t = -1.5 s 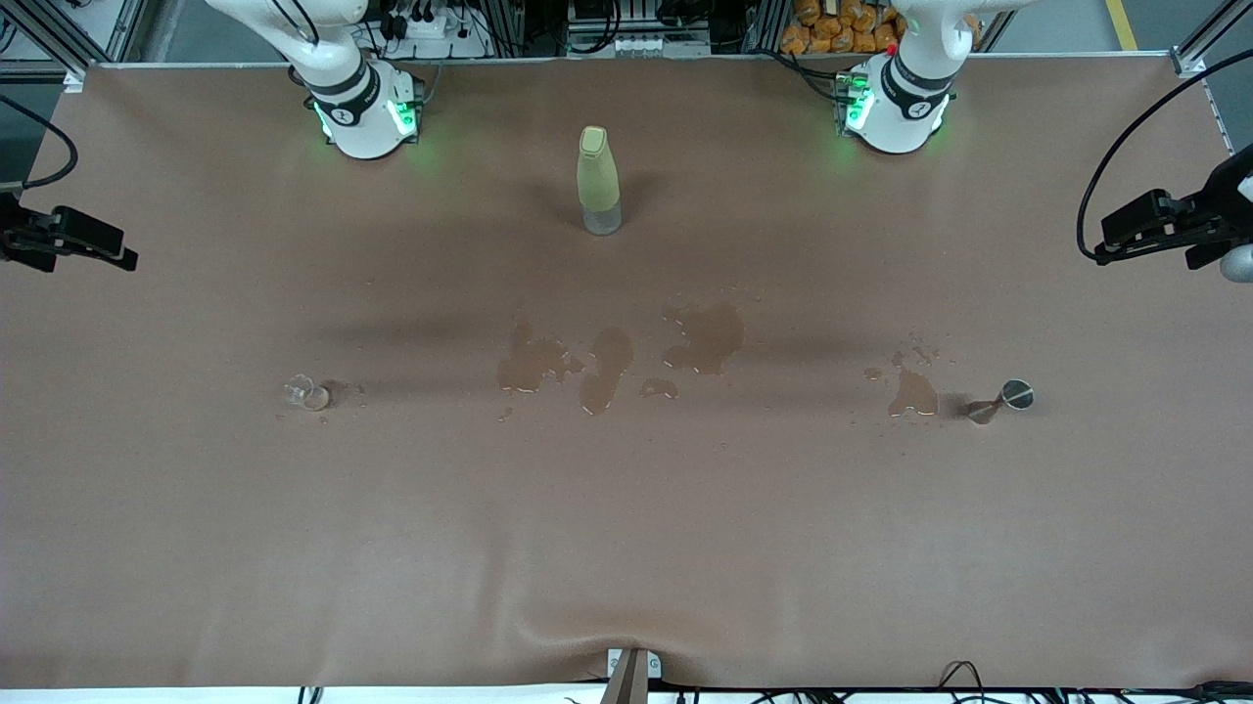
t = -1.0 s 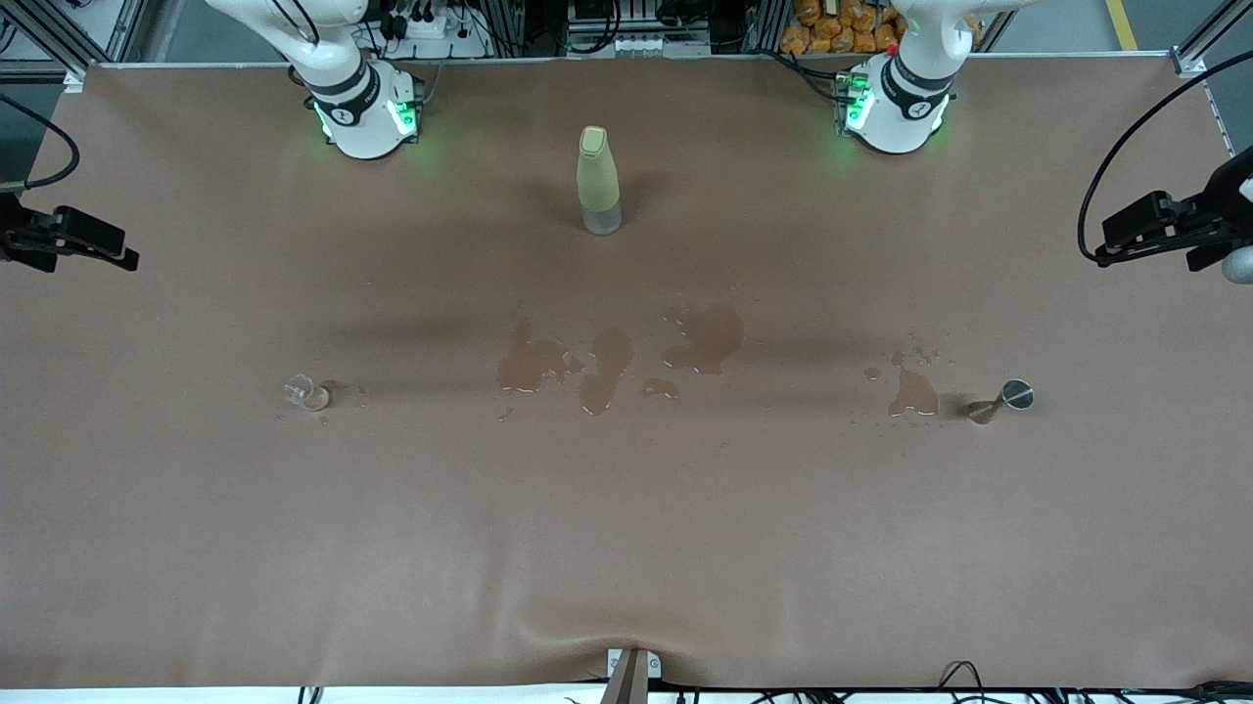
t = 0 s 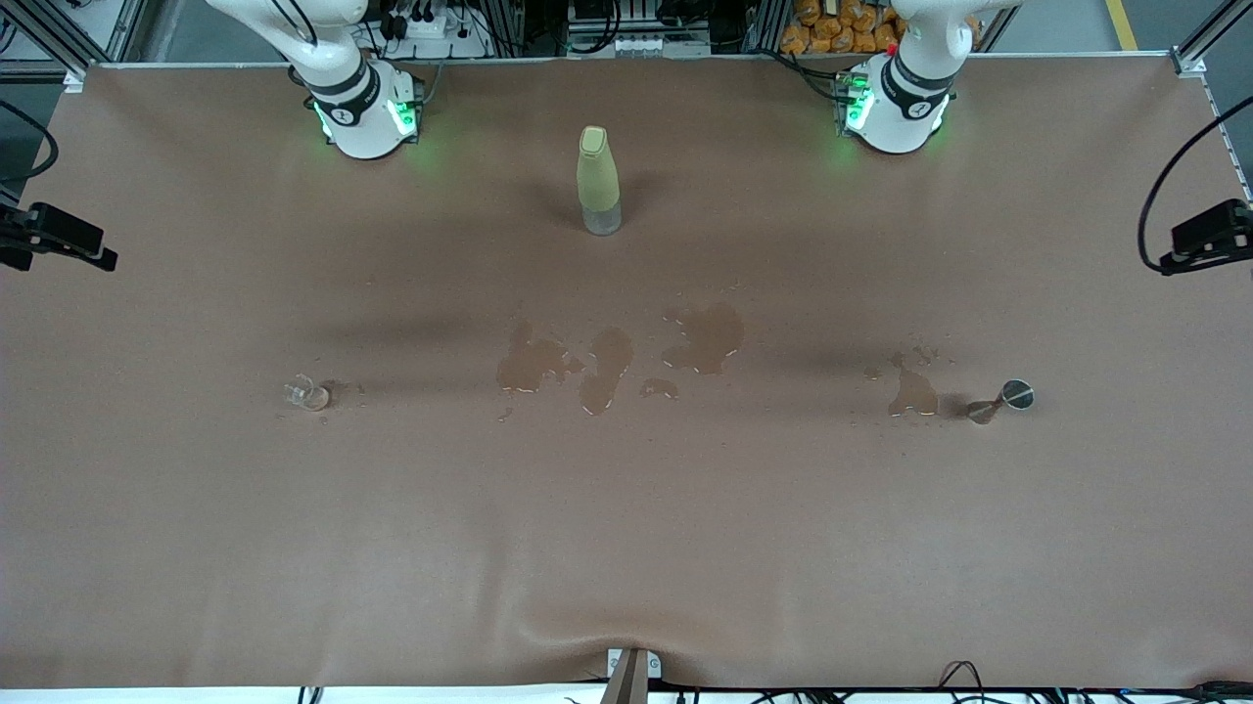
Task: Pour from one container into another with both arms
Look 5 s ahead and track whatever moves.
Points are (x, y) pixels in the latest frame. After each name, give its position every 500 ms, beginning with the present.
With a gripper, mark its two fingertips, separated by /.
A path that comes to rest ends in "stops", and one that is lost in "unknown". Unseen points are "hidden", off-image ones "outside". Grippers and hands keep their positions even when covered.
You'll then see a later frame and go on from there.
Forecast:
robot's left gripper: (1166, 270)/(1251, 279) (1197, 274)/outside (1211, 288)/outside (1196, 307)/(1236, 356) (1158, 340)/(1185, 393) (1115, 352)/(1136, 408) (1085, 353)/(1102, 408) (1058, 346)/(1069, 400) (1033, 354)/(1045, 406) (1023, 361)/(1036, 414) (1010, 366)/(1021, 416)
robot's right gripper: (34, 264)/(113, 264) (22, 262)/(101, 264) (18, 261)/(96, 263) outside/(67, 259) outside/(36, 251) outside outside outside (54, 330)/(74, 270) (153, 368)/(167, 314) (212, 385)/(226, 337)

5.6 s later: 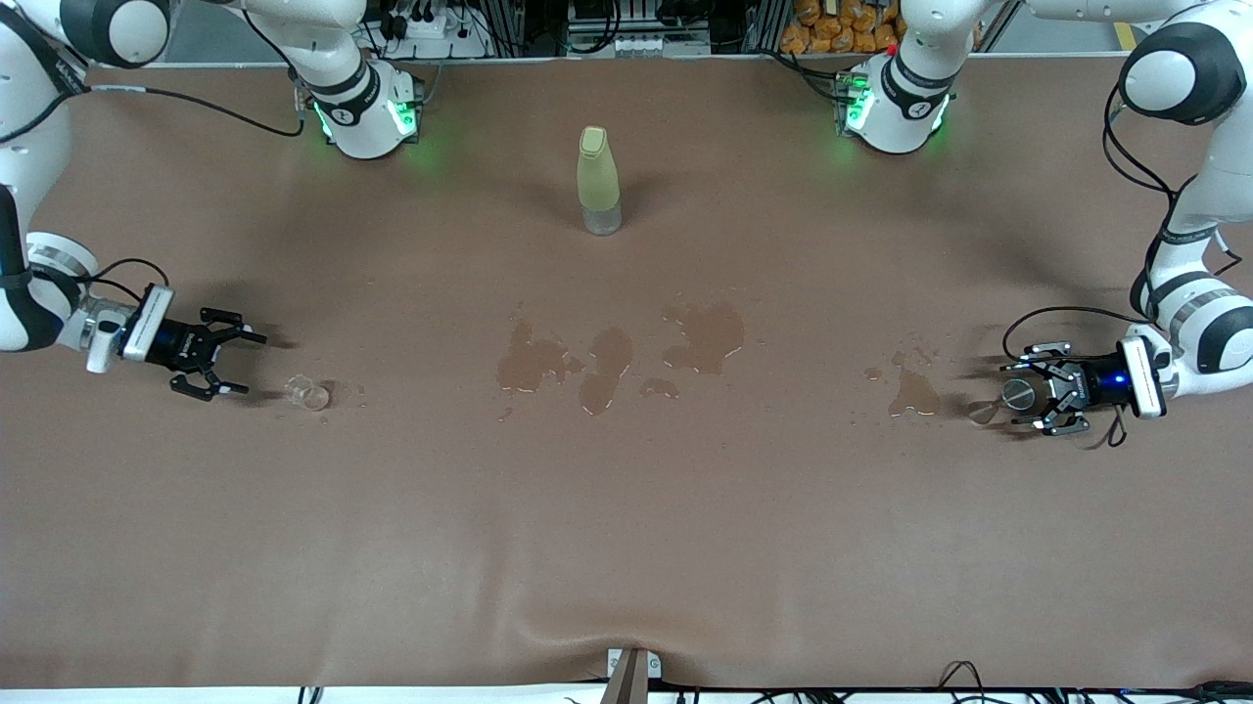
metal jigger: (1000, 403) (1000, 403) (1000, 403) (1000, 403) (1002, 404) (1002, 411) (996, 425) (966, 446) (879, 483) (751, 473) (667, 447)
robot's left gripper: (1006, 372)/(1017, 421) (995, 377)/(1008, 425) (994, 381)/(1007, 428) (993, 388)/(1003, 424) (991, 396)/(996, 415) (993, 401)/(996, 413) (984, 415)/(987, 427) (975, 437)/(979, 449) (875, 482)/(879, 495) (734, 474)/(737, 487) (653, 442)/(655, 454)
robot's right gripper: (250, 390)/(267, 343) (267, 390)/(286, 344) (256, 405)/(279, 360) (271, 413)/(294, 368) (288, 423)/(312, 378) (303, 431)/(327, 385) (313, 434)/(336, 390) (332, 422)/(339, 408) (336, 421)/(340, 413) (348, 414)/(351, 405) (353, 400)/(355, 390)

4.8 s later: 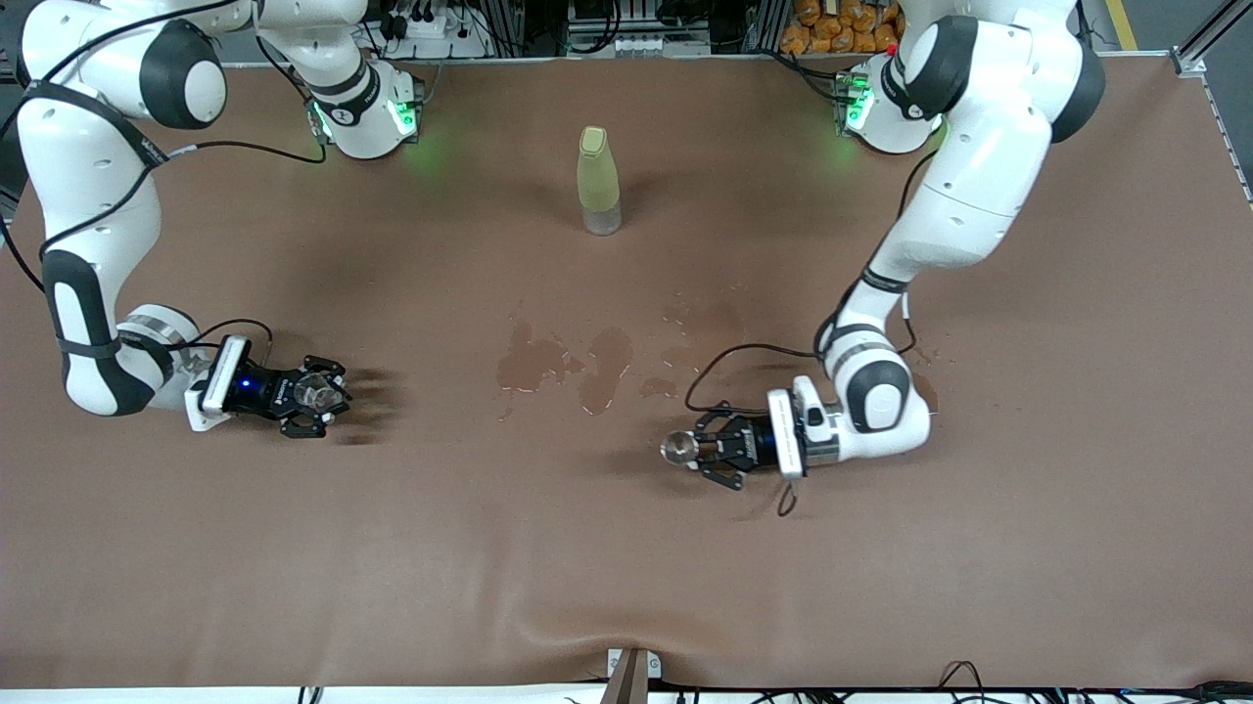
small clear glass: (321, 393) (305, 374) (320, 334) (370, 319) (416, 319) (463, 318) (496, 317) (507, 316) (519, 315) stops
metal jigger: (677, 452) (647, 439) (573, 402) (547, 384) (535, 376) (527, 372) (528, 374) (536, 375) (545, 377) stops
robot's left gripper: (669, 448)/(671, 461) (641, 435)/(643, 448) (567, 396)/(569, 409) (545, 382)/(546, 394) (524, 369)/(527, 381) (523, 369)/(526, 380) (523, 376)/(525, 388) (531, 383)/(534, 395) (551, 384)/(554, 396) (545, 377)/(548, 389) (543, 372)/(545, 384)
robot's right gripper: (355, 408)/(358, 398) (340, 382)/(341, 372) (362, 338)/(362, 327) (411, 320)/(410, 310) (454, 319)/(454, 308) (507, 322)/(506, 311) (549, 322)/(549, 311) (571, 320)/(571, 309) stops

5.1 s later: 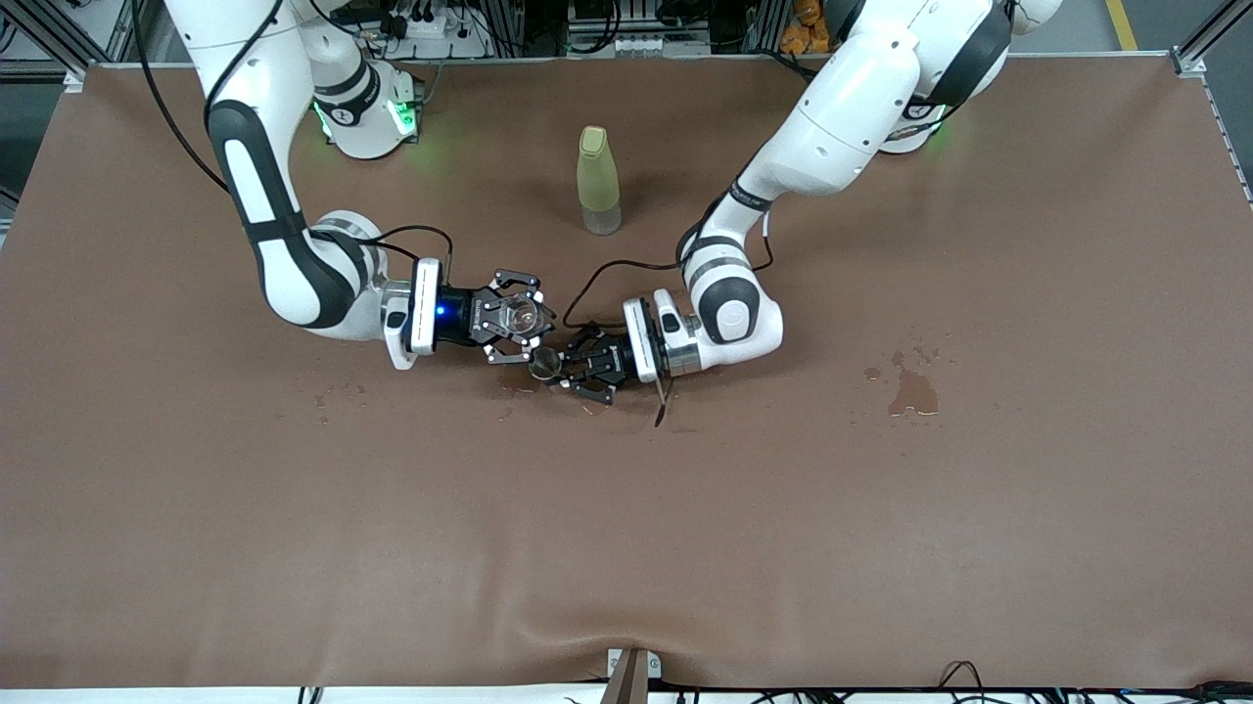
robot's right gripper: (568, 325)/(569, 314) (575, 327)/(576, 316) (577, 329)/(578, 318) (577, 329)/(578, 319) (578, 327)/(578, 316) (577, 321)/(577, 310) (576, 316)/(575, 306) (583, 308)/(583, 298) (583, 301)/(582, 291) stops

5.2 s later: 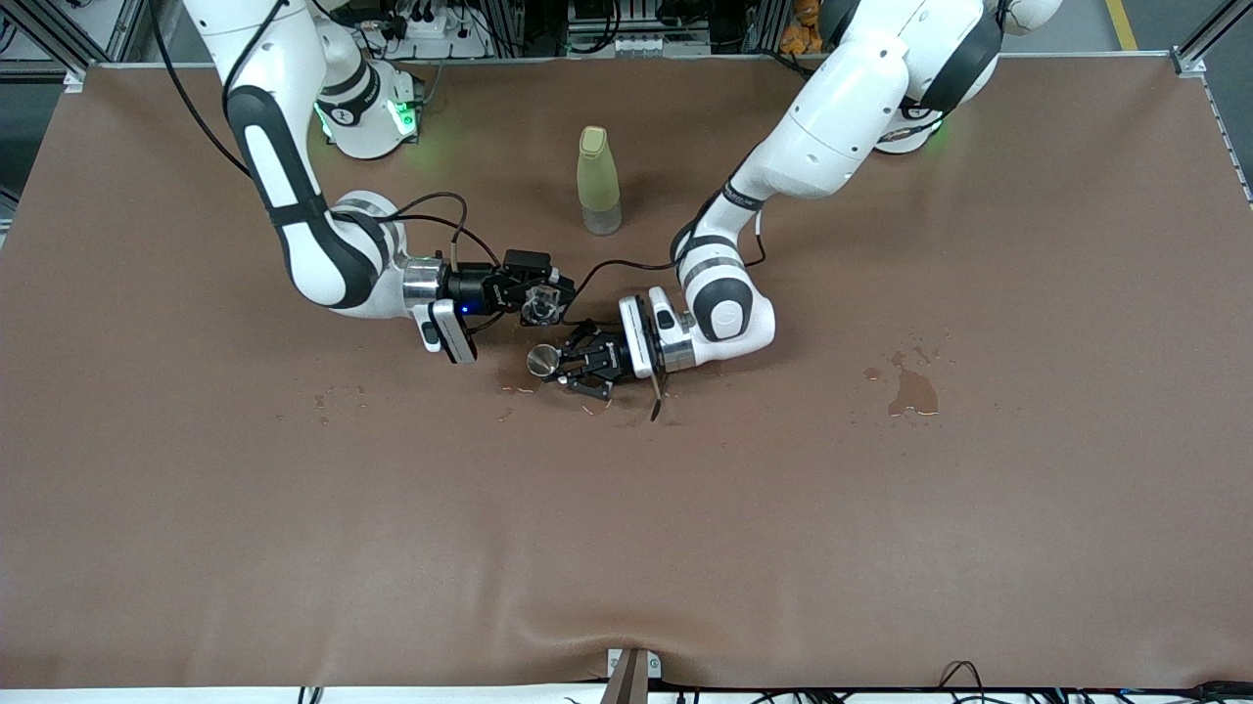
small clear glass: (542, 301) (542, 301) (544, 301) (544, 301) (544, 301) (544, 300) (544, 299) (517, 304) (481, 310) (418, 317) (338, 323)
metal jigger: (544, 368) (547, 368) (552, 368) (552, 356) (552, 354) (553, 355) (554, 356) (562, 364) (573, 375) (648, 381) (760, 385)
robot's left gripper: (540, 367)/(542, 379) (542, 368)/(544, 380) (545, 368)/(548, 380) (544, 354)/(546, 365) (545, 353)/(547, 365) (547, 356)/(549, 367) (547, 356)/(549, 367) (547, 355)/(549, 367) (555, 365)/(558, 377) (611, 395)/(615, 407) (727, 389)/(729, 401)
robot's right gripper: (588, 292)/(587, 285) (589, 290)/(587, 284) (590, 287)/(588, 281) (589, 287)/(588, 281) (589, 287)/(587, 282) (589, 281)/(587, 278) (587, 281)/(585, 278) (584, 283)/(581, 280) (547, 296)/(545, 289) (441, 313)/(439, 303) (355, 333)/(356, 322)

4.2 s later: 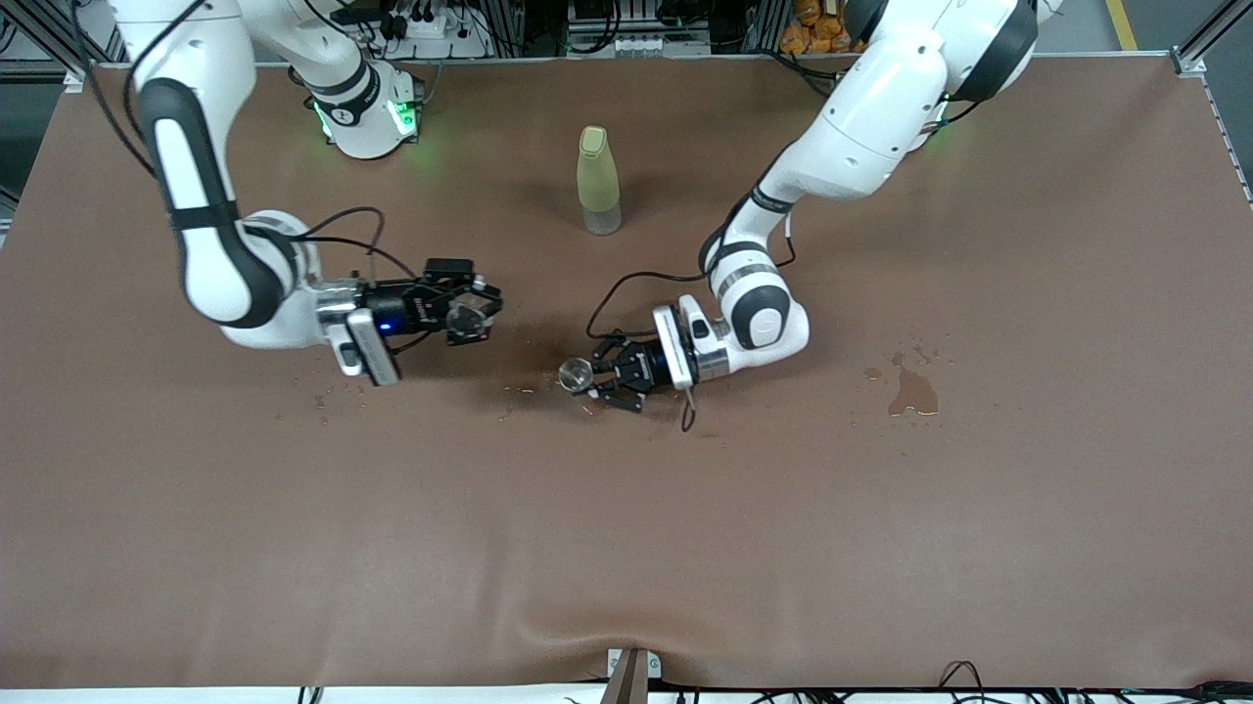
small clear glass: (468, 313) (388, 319) (309, 326) (290, 332) (312, 338) (316, 347) (321, 357) stops
metal jigger: (578, 379) (689, 383) (801, 386) (883, 386) (930, 385) stops
robot's left gripper: (570, 382)/(573, 394) (652, 398)/(655, 410) (782, 388)/(785, 400) (894, 380)/(897, 392) (920, 379)/(923, 391) (925, 378)/(928, 390) (917, 377)/(919, 388) (915, 382)/(917, 393) (913, 385)/(915, 397) (917, 379)/(922, 406) (934, 377)/(941, 415)
robot's right gripper: (514, 301)/(512, 292) (404, 323)/(403, 312) (333, 338)/(334, 327) (330, 341)/(331, 332) (348, 346)/(349, 338) (356, 358)/(356, 349) (354, 369)/(355, 360) (357, 373)/(358, 364) (341, 386)/(346, 352) (320, 392)/(327, 345) (269, 384)/(271, 335)

